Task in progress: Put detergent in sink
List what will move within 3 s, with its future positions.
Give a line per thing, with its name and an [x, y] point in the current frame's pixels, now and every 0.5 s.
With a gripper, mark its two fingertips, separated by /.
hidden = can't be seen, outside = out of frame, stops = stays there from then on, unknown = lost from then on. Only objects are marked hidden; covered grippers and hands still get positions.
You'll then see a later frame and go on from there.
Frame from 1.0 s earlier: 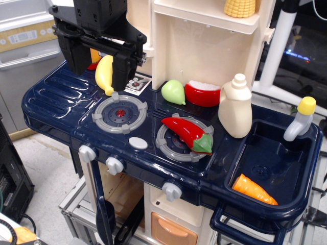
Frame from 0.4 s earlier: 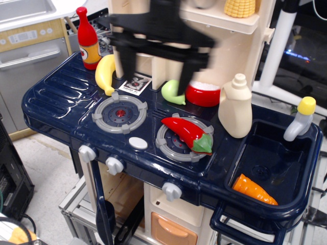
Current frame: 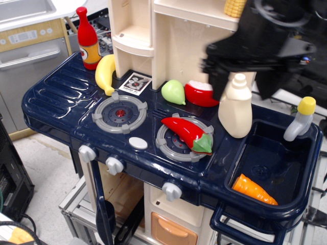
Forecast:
cream detergent bottle: [236, 107] [236, 107] [236, 107] [235, 106] [234, 105] [264, 108] [280, 120]
black robot gripper: [217, 100]/[265, 99] [231, 95]/[273, 92] [220, 96]/[261, 93] [216, 103]/[252, 100] [219, 108]/[248, 104] [253, 110]/[276, 99] [271, 125]/[289, 108]

